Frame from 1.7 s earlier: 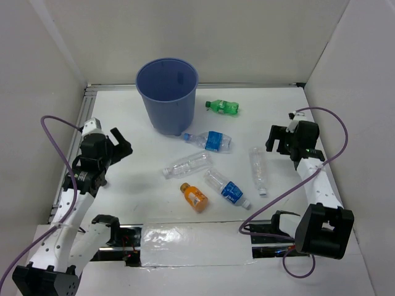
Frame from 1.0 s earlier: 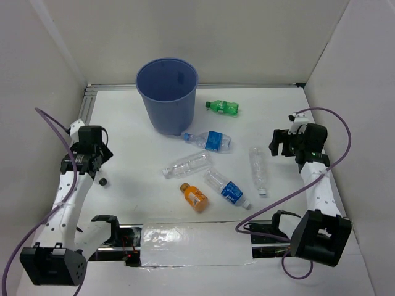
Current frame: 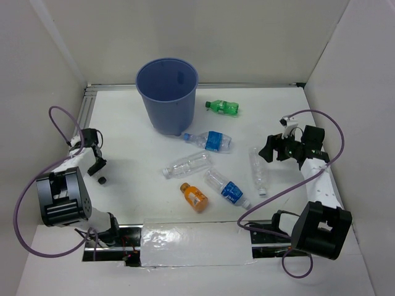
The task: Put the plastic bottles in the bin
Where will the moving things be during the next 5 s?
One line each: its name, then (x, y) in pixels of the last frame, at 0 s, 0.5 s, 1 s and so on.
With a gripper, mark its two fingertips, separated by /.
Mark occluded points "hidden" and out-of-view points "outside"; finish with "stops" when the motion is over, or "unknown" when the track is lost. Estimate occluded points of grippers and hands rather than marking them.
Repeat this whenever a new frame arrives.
small clear bottle with black cap: (95, 168) (125, 101) (141, 63) hidden hidden hidden hidden hidden hidden hidden hidden
clear unlabelled bottle: (259, 171) (259, 171) (259, 171) (261, 170) (258, 119) (217, 76) (177, 67) hidden hidden hidden hidden
orange bottle: (195, 197) (195, 197) (195, 197) (195, 197) (195, 197) (195, 197) (195, 197) (200, 198) (201, 157) (186, 91) (176, 94)
robot's left gripper: (93, 173)/(97, 169) (113, 121)/(123, 116) (161, 63)/(171, 59) (161, 70)/(181, 66) (173, 129)/(191, 138) (166, 181)/(184, 177) (177, 197)/(194, 188) (192, 196)/(204, 188) (205, 171)/(211, 170) (163, 64)/(169, 60) (151, 80)/(168, 71)
robot's right gripper: (260, 153)/(274, 148) (260, 146)/(275, 141) (253, 152)/(269, 148) (250, 160)/(267, 157) (251, 129)/(258, 127) (197, 51)/(204, 42) (157, 61)/(163, 53) (173, 71)/(186, 58) (233, 131)/(240, 126) (225, 170)/(232, 159) (216, 185)/(223, 173)

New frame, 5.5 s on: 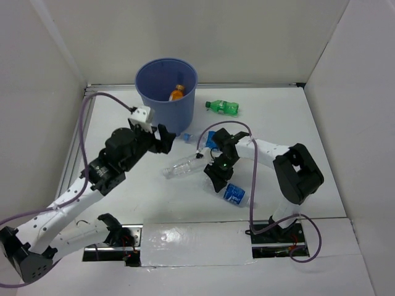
blue-label bottle with white cap: (229, 192) (214, 86) (177, 62) (183, 88) stops
clear unlabelled bottle: (188, 165) (188, 165) (189, 165) (188, 164) (182, 109) (172, 80) (163, 96) stops
blue-label bottle with blue cap: (209, 141) (209, 141) (209, 141) (209, 139) (209, 139) (208, 139) (208, 139) (207, 126) (201, 89) (167, 55) (167, 90)
robot's left gripper: (159, 129)/(177, 134) (168, 159)/(184, 169) (175, 160)/(190, 172) (185, 164)/(185, 164) (192, 122)/(192, 122) (164, 77)/(164, 77) (144, 75)/(165, 69) (143, 128)/(163, 128) (163, 170)/(181, 170) (169, 180)/(186, 180) (171, 184)/(188, 185)
robot's right gripper: (217, 190)/(220, 184) (204, 85)/(209, 73) (167, 60)/(173, 51) (191, 54)/(207, 40) (236, 111)/(242, 108) (220, 133)/(230, 123) (210, 147)/(219, 135) (215, 144)/(217, 141) (215, 90)/(216, 87) (169, 65)/(178, 50) (180, 63)/(191, 52)

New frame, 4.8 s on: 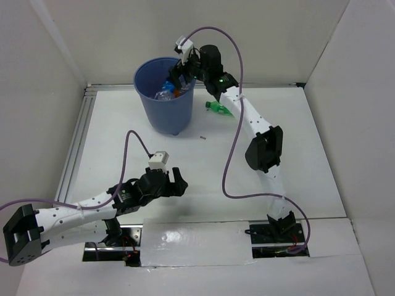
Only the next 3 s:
green bottle: (223, 107) (223, 107) (223, 107) (222, 109) (217, 71) (172, 64) (159, 81)
robot's right gripper: (167, 78)/(179, 62) (221, 55)/(223, 54) (218, 104)/(226, 89) (223, 114)/(226, 105) (218, 83)/(224, 72) (173, 68)/(179, 55) (169, 71)/(183, 53)

